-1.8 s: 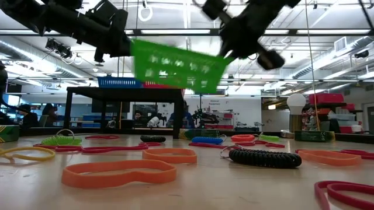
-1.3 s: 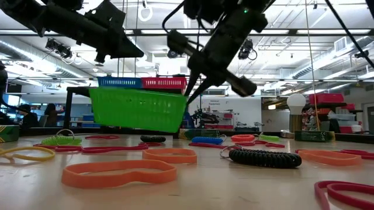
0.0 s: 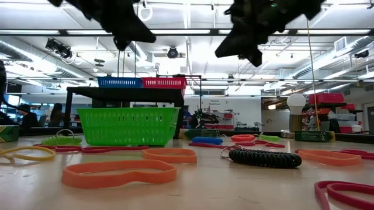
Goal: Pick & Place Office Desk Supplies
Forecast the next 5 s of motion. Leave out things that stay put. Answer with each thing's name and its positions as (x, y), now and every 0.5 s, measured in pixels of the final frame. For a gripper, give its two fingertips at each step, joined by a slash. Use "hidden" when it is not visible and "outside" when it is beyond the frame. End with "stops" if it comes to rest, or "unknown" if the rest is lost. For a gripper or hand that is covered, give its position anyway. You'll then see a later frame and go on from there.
green plastic basket: (128, 126) (128, 126) (128, 126) (124, 125) (146, 73) (144, 34) (127, 49) (126, 63) (127, 68) (127, 72) (128, 75)
robot's left gripper: (154, 40)/(154, 40) (123, 65)/(119, 58) (125, 103)/(119, 102) (119, 123)/(117, 124) (148, 71)/(148, 71) (140, 16)/(140, 16) (114, 49)/(114, 49) (120, 61)/(119, 61) (119, 68)/(119, 68) (120, 69)/(120, 69) (123, 74)/(122, 74)
robot's right gripper: (218, 56)/(219, 57) (243, 70)/(243, 71) (249, 71)/(249, 71) (250, 71)/(249, 72) (249, 71)/(249, 71) (248, 69)/(248, 69) (239, 58)/(239, 58) (237, 55)/(237, 55) stops

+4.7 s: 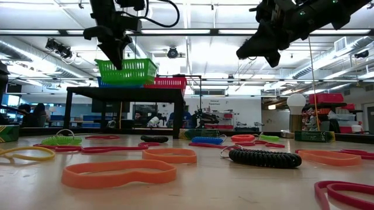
robot's left gripper: (121, 70)/(120, 70) (123, 74)/(121, 74) (123, 74)/(121, 74) (123, 72)/(121, 73) (126, 64)/(125, 64) (122, 68)/(121, 68) (123, 71)/(120, 72) (129, 51)/(127, 50) (145, 47)/(145, 46) (152, 38)/(152, 38) (148, 54)/(148, 53)
robot's right gripper: (237, 54)/(237, 54) (237, 54)/(237, 54) (237, 54)/(237, 54) (237, 54)/(237, 54) (237, 54)/(237, 54) (237, 54)/(237, 54) (237, 54)/(237, 54) (237, 54)/(237, 54) (237, 54)/(237, 54) (248, 64)/(248, 64) (274, 105)/(280, 109)

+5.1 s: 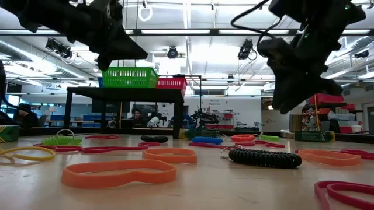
orange coil keychain: (243, 138) (243, 138) (243, 138) (233, 131) (209, 97) (200, 77) (198, 70) (195, 66) (187, 52) (163, 28) (144, 28)
robot's left gripper: (147, 58)/(148, 57) (152, 69)/(152, 69) (157, 73)/(157, 73) (158, 77)/(158, 77) (160, 78)/(164, 69) (179, 79)/(184, 65) (184, 75)/(189, 60) (186, 70)/(188, 64) (182, 61)/(183, 59) (155, 20)/(156, 18) (136, 31)/(137, 30)
robot's right gripper: (273, 110)/(282, 115) (253, 116)/(264, 121) (242, 134)/(251, 137) (238, 136)/(239, 137) (211, 93)/(212, 94) (203, 75)/(204, 76) (201, 70)/(202, 71) (199, 65)/(200, 66) (198, 63)/(202, 70) (201, 71)/(204, 75) (203, 75)/(203, 76)

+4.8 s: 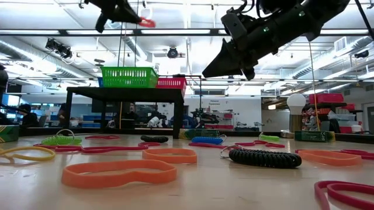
orange coil keychain: (146, 23) (141, 37) (135, 51) (130, 65) (123, 76) hidden hidden hidden hidden hidden hidden
robot's left gripper: (140, 24)/(141, 23) (127, 38)/(128, 37) (130, 45)/(131, 44) (127, 64)/(128, 63) (123, 78)/(124, 77) (119, 79)/(121, 78) (114, 76)/(118, 74) (119, 44)/(119, 44) (124, 33)/(124, 32) (120, 58)/(120, 58) (126, 82)/(126, 82)
robot's right gripper: (203, 75)/(203, 75) (203, 75)/(203, 76) (203, 76)/(203, 76) (203, 76)/(203, 76) (203, 76)/(203, 76) (203, 76)/(203, 76) (203, 76)/(203, 76) (204, 76)/(204, 76) (204, 76)/(204, 76) (203, 75)/(204, 76) (214, 82)/(215, 83)

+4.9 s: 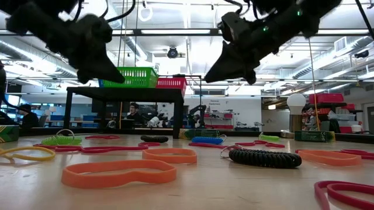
red rubber band: (213, 146) (213, 146) (213, 146) (213, 146) (212, 145) (207, 97) (196, 86) (185, 74) (178, 68) hidden hidden
robot's right gripper: (207, 80)/(207, 81) (231, 81)/(236, 85) (205, 120)/(219, 124) (216, 148)/(226, 149) (214, 147)/(215, 147) (203, 74)/(204, 74) (184, 22)/(184, 22) (187, 42)/(187, 42) (175, 67)/(175, 67) (170, 70)/(171, 70) (172, 58)/(175, 59)

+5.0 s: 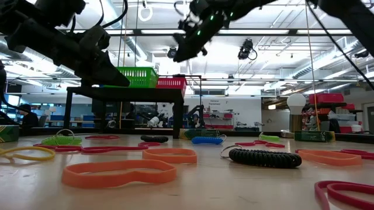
green coil keychain: (61, 140) (61, 140) (61, 140) (61, 140) (61, 140) (61, 140) (79, 140) (89, 140) stops
robot's left gripper: (129, 84)/(129, 84) (128, 86)/(128, 85) (117, 101)/(117, 101) (84, 76)/(84, 73) (70, 107)/(69, 103) (62, 141)/(60, 141) (85, 138)/(85, 138) (80, 140)/(71, 142) (87, 111)/(86, 111) (101, 113)/(101, 113) (96, 112)/(95, 105)
robot's right gripper: (172, 58)/(175, 59) (173, 56)/(173, 56) (206, 69)/(206, 69) (235, 83)/(235, 83) (237, 86)/(237, 86) (235, 84)/(235, 85) stops

